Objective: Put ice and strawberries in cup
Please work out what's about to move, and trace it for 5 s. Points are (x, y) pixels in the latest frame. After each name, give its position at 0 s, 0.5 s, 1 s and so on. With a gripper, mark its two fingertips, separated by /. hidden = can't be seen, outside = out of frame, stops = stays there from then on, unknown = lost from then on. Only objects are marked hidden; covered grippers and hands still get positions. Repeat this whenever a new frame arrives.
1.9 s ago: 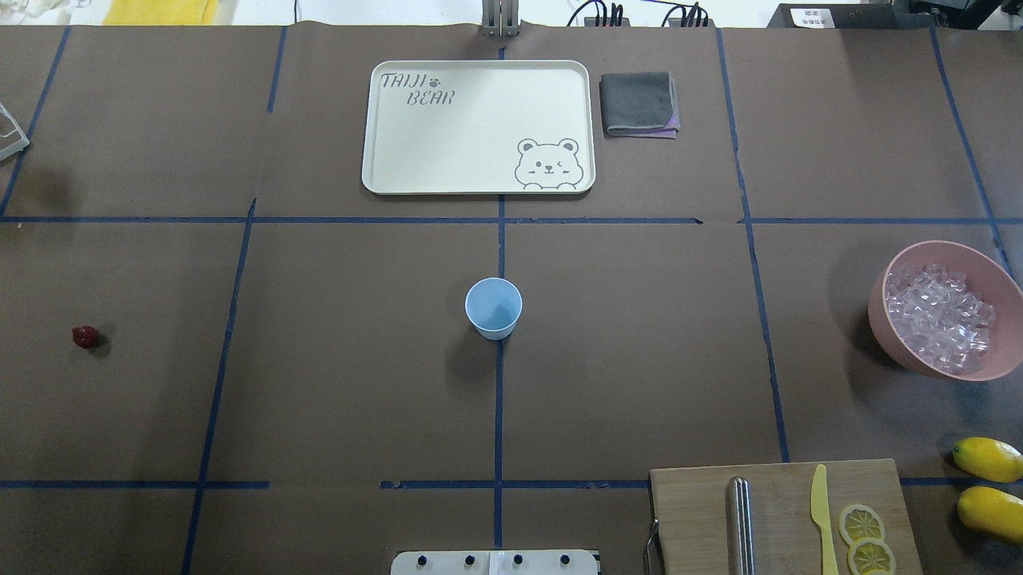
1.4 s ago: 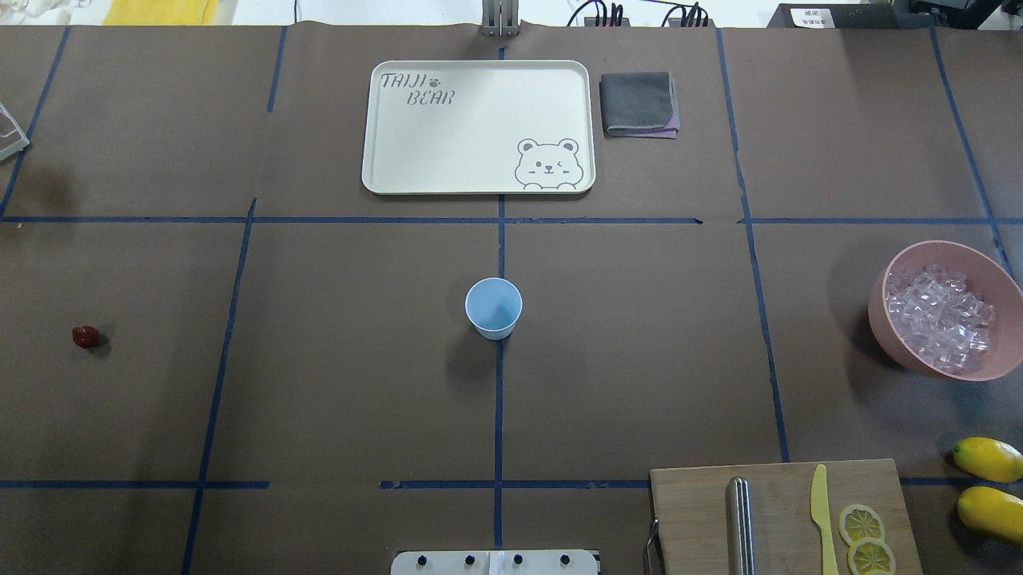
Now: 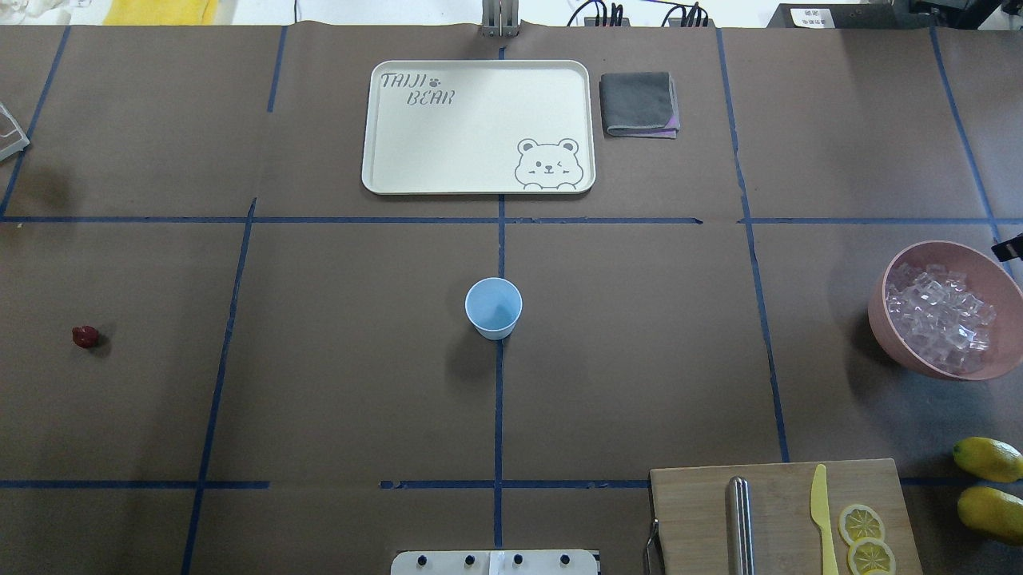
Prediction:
clear ice cube: (924, 305) (924, 305) (924, 305) (925, 302) (926, 296) (927, 289) (910, 258) (809, 233) (663, 251) (577, 269) hidden
right gripper: (993, 248)/(1001, 260) (962, 267)/(972, 281) (931, 287)/(943, 301) (917, 294)/(929, 308) (920, 288)/(930, 300) (922, 283)/(930, 292) (904, 250)/(912, 261) (803, 223)/(813, 231) (655, 245)/(672, 247) (567, 265)/(586, 266) (485, 294)/(504, 295)

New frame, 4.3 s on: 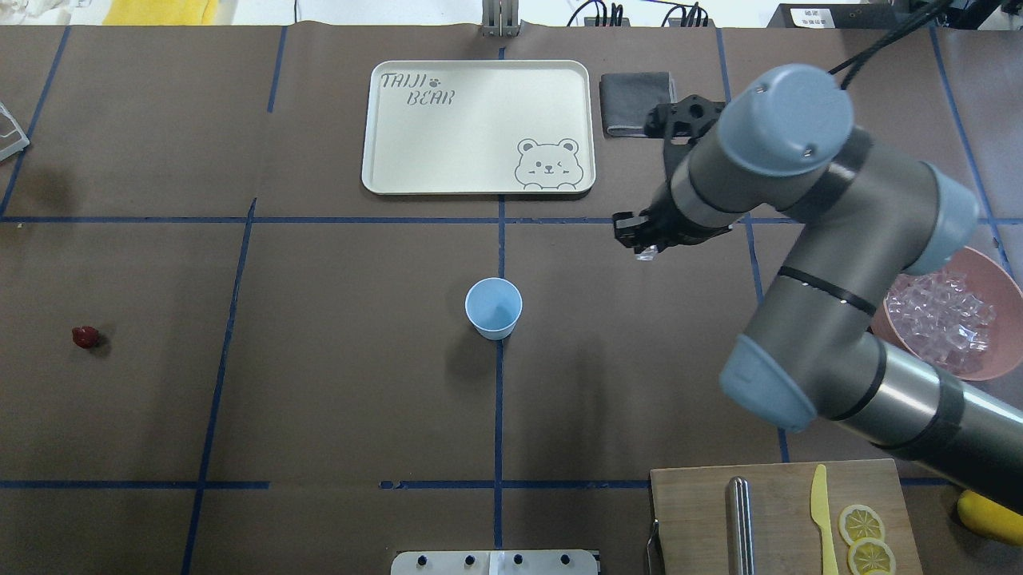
clear ice cube: (646, 254) (496, 287) hidden hidden hidden (500, 315) stops
right gripper: (636, 249)/(655, 249) (486, 287)/(505, 289) (484, 304)/(502, 305) (481, 304)/(503, 306) (478, 305)/(503, 307) (480, 273)/(510, 275) (610, 237)/(626, 242) (780, 237)/(789, 249) (912, 261)/(920, 275) (958, 277)/(966, 290) (967, 285)/(975, 299)

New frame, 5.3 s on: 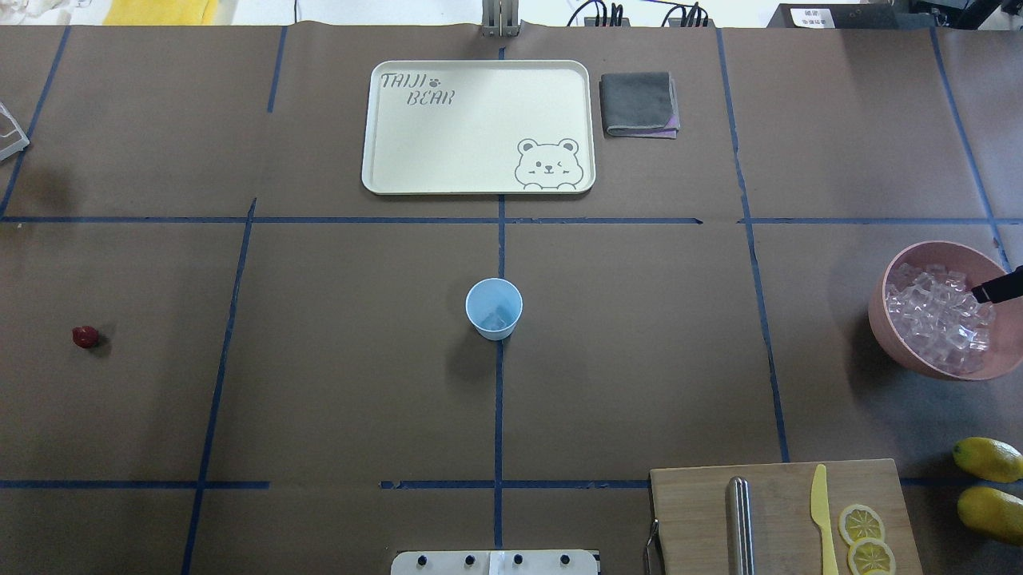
clear ice cube: (945, 311) (945, 311) (945, 311) (945, 311) (945, 311) (945, 311) (947, 310) (932, 294) (876, 256) (820, 218) (721, 223)
right gripper: (972, 289)/(980, 303) (949, 280)/(957, 295) (929, 280)/(936, 294) (936, 290)/(943, 303) (933, 297)/(941, 311) (934, 302)/(941, 315) (940, 302)/(947, 313) (927, 289)/(935, 298) (867, 253)/(880, 257) (807, 217)/(825, 216) (707, 222)/(728, 220)

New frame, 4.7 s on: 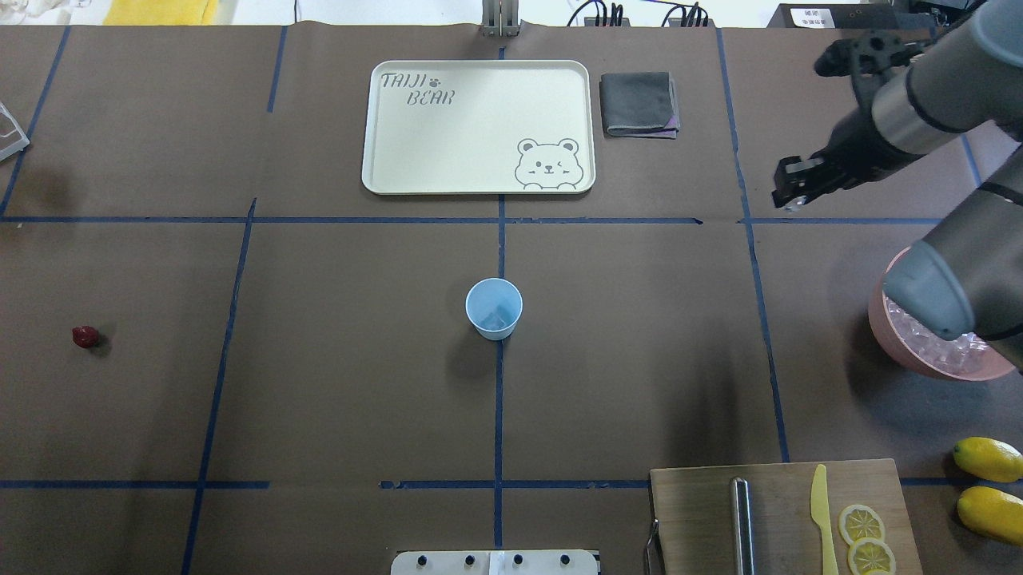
clear ice cube: (794, 201) (660, 241) (526, 282) (493, 301) (490, 314) stops
right gripper: (780, 201)/(801, 198) (648, 239)/(668, 238) (516, 277)/(535, 278) (484, 293)/(506, 294) (483, 298)/(509, 300) (521, 271)/(548, 273) (641, 230)/(656, 234) (835, 238)/(844, 249) (930, 281)/(939, 295) (950, 304)/(959, 318) (945, 312)/(955, 325)

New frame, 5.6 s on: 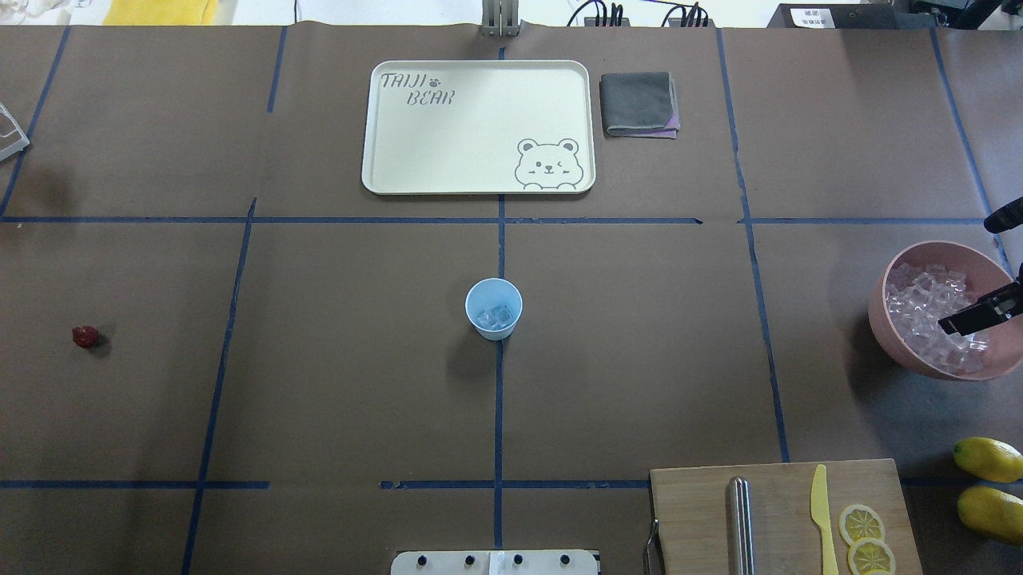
clear ice cube: (951, 353) (951, 353) (951, 353) (952, 350) (958, 339) (946, 317) (886, 268) (800, 236) (661, 239) (539, 270) hidden
right gripper: (940, 321)/(949, 334) (942, 330)/(951, 342) (943, 338)/(953, 350) (946, 343)/(956, 354) (953, 333)/(961, 344) (942, 313)/(949, 324) (884, 264)/(890, 278) (797, 235)/(806, 247) (649, 244)/(670, 245) (523, 274)/(545, 276) (483, 302)/(502, 303)

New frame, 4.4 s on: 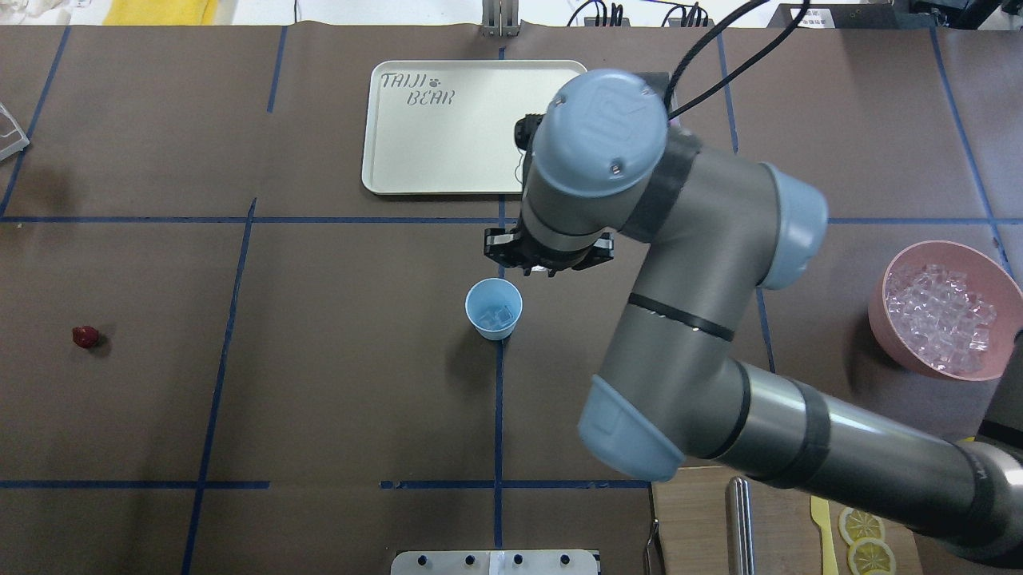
clear ice cube: (539, 270) hidden hidden hidden hidden (492, 313) stops
right gripper: (527, 272)/(550, 273) (487, 299)/(507, 300) (480, 305)/(504, 307) (519, 278)/(544, 277) (601, 220)/(623, 214) (684, 161)/(702, 152) (884, 152)/(896, 159) outside outside outside outside

